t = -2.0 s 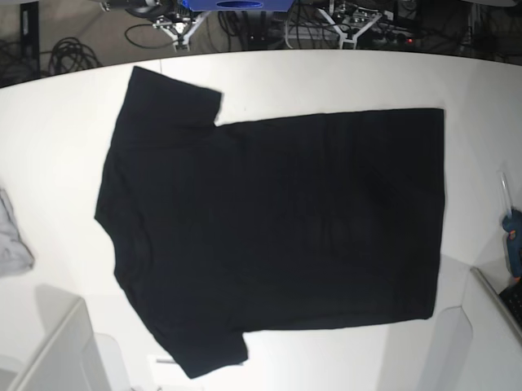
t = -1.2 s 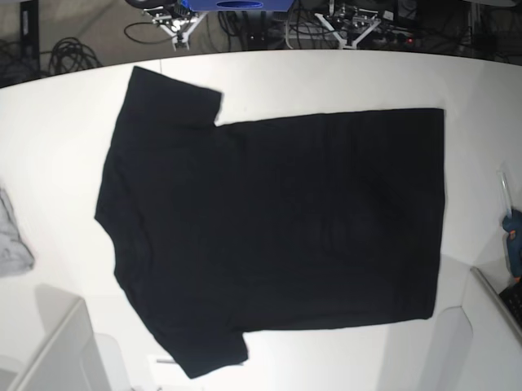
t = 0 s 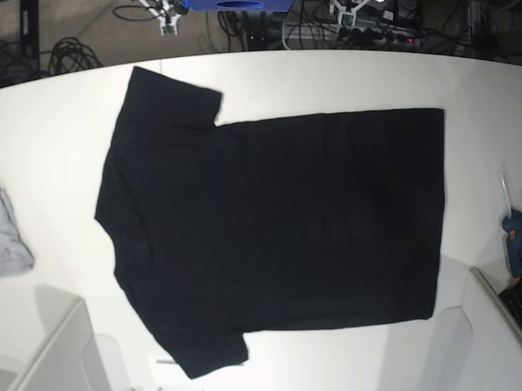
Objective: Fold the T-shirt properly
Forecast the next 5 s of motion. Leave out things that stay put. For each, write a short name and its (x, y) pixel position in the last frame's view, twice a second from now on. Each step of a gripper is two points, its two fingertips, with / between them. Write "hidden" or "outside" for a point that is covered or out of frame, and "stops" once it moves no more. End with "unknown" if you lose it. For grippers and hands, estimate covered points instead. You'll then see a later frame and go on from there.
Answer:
robot's left gripper: (340, 4)/(340, 4) (361, 0)/outside (397, 22)/(397, 22) (403, 37)/(403, 37) (407, 77)/(407, 77) (445, 110)/(437, 111) (454, 103)/(428, 105) (456, 107)/(430, 110) (442, 112)/(419, 119) (461, 112)/(439, 122) (444, 128)/(424, 138)
robot's right gripper: (177, 8)/(177, 8) (137, 2)/(136, 2) (112, 11)/(112, 11) (87, 58)/(87, 58) (96, 112)/(96, 112) (96, 139)/(77, 129) (114, 130)/(97, 118) (132, 136)/(114, 127) (137, 134)/(119, 126) (136, 131)/(123, 124) (136, 130)/(123, 124)

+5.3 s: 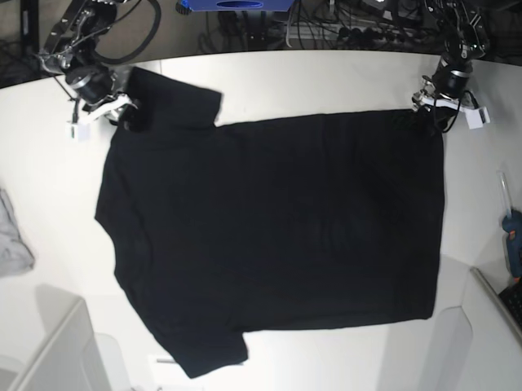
black T-shirt: (266, 221) (266, 221) (263, 211) (259, 189) (263, 175) (263, 178) (264, 196) (264, 210) (265, 213) (266, 217) (266, 218)
robot's left gripper: (432, 131)/(420, 138) (425, 132)/(424, 132) (425, 124)/(425, 124) (424, 103)/(424, 103) (442, 89)/(441, 89) (441, 111)/(440, 111) (447, 131)/(447, 131) (452, 144)/(452, 144) (452, 149)/(452, 149) (458, 164)/(457, 164) (448, 180)/(448, 180)
robot's right gripper: (136, 130)/(123, 124) (131, 129)/(129, 128) (125, 116)/(125, 116) (118, 89)/(118, 89) (118, 81)/(118, 81) (115, 107)/(115, 107) (116, 141)/(116, 141) (113, 167)/(113, 167) (119, 179)/(118, 179) (130, 203)/(129, 203) (136, 204)/(135, 204)

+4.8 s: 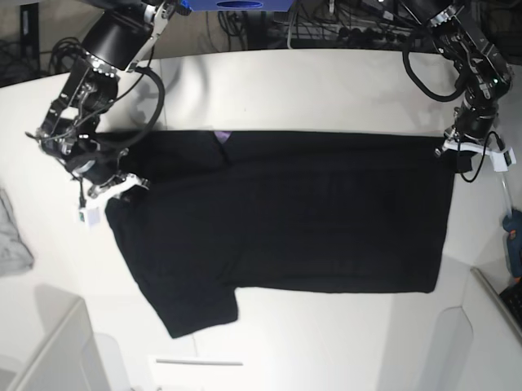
black T-shirt: (266, 218) (266, 218) (266, 218) (266, 218) (266, 218) (266, 218) (266, 218) (266, 218) (266, 216) (267, 211) (268, 196)
robot's left gripper: (456, 172)/(455, 172) (447, 182)/(446, 183) (460, 176)/(437, 190) (495, 140)/(468, 154) (486, 113)/(462, 128) (479, 120)/(457, 137) (467, 149)/(443, 164) (454, 160)/(433, 174) (441, 162)/(440, 163) (444, 155)/(442, 156) (447, 128)/(445, 129)
robot's right gripper: (136, 204)/(136, 203) (135, 208)/(135, 208) (138, 211)/(124, 203) (105, 167)/(92, 156) (113, 140)/(104, 122) (114, 159)/(106, 142) (113, 160)/(105, 142) (107, 164)/(100, 146) (107, 157)/(104, 150) (104, 153)/(103, 151) (97, 140)/(96, 139)

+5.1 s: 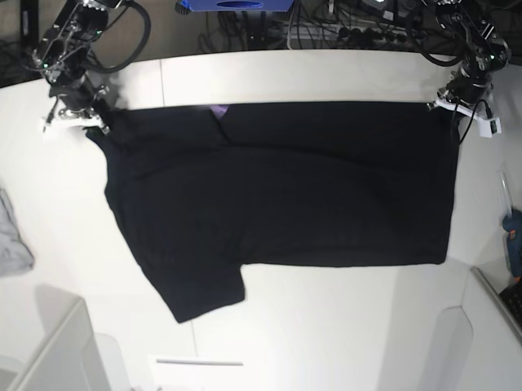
black T-shirt: (268, 193) (268, 175) (268, 164) (268, 158) stops
robot's left gripper: (447, 125)/(445, 126) (445, 107)/(444, 107) (445, 96)/(443, 96) (445, 89)/(443, 89) (445, 86)/(443, 86) (478, 72)/(454, 82) (515, 94)/(490, 106) (505, 144)/(477, 150) (490, 180)/(462, 183) (472, 209)/(454, 211) (484, 224)/(455, 225)
robot's right gripper: (97, 136)/(96, 134) (90, 123)/(89, 121) (90, 109)/(88, 107) (92, 103)/(91, 102) (93, 99)/(91, 98) (97, 103)/(85, 89) (55, 127)/(44, 112) (91, 185)/(73, 175) (109, 228)/(91, 217) (122, 260)/(102, 247) (141, 268)/(121, 256)

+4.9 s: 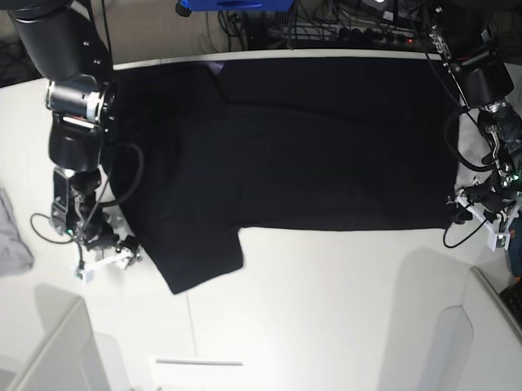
black T-shirt: (268, 155) (268, 155) (268, 155) (268, 155) (268, 155) (268, 155) (268, 154) (268, 152) (268, 151) (268, 145) (269, 135)
robot's left gripper: (482, 223)/(457, 224) (481, 220)/(453, 223) (476, 224)/(447, 226) (460, 227)/(433, 230) (447, 228)/(420, 231) (439, 227)/(426, 230) (433, 228)/(431, 228) (435, 223)/(434, 223) (441, 227)/(440, 227) (441, 204)/(440, 204) (444, 183)/(443, 182)
robot's right gripper: (131, 267)/(111, 254) (152, 264)/(131, 253) (168, 256)/(152, 250) (162, 249)/(161, 249) (162, 249)/(161, 249) (162, 249)/(161, 248) (161, 246)/(160, 246) (157, 261)/(156, 261) (152, 263)/(151, 263) (138, 248)/(137, 248) (122, 223)/(121, 223)

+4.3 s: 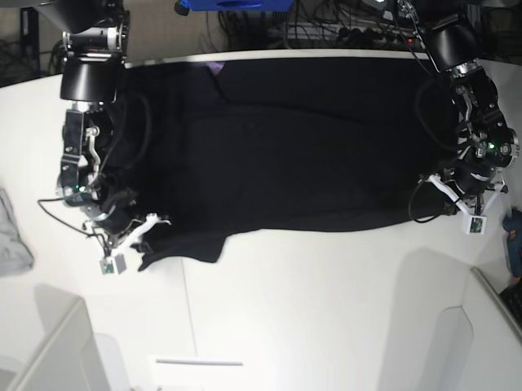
black T-shirt: (268, 149) (269, 139) (269, 128) (269, 118) (271, 112) (271, 111) (271, 109) (271, 108) (276, 107) (276, 116) (276, 126)
robot's left gripper: (444, 214)/(443, 214) (442, 192)/(440, 192) (442, 173)/(441, 173) (449, 156)/(448, 156) (448, 148)/(447, 148) (448, 148)/(447, 148) (447, 139)/(446, 139) (446, 131)/(444, 131) (464, 125)/(442, 121) (460, 136)/(457, 136) (444, 125)/(443, 125)
robot's right gripper: (148, 256)/(147, 256) (127, 236)/(126, 236) (117, 211)/(115, 210) (116, 188)/(115, 188) (108, 161)/(107, 161) (103, 149)/(102, 149) (107, 126)/(106, 125) (108, 119)/(107, 119) (110, 119)/(93, 115) (125, 134)/(125, 134) (137, 130)/(137, 130)

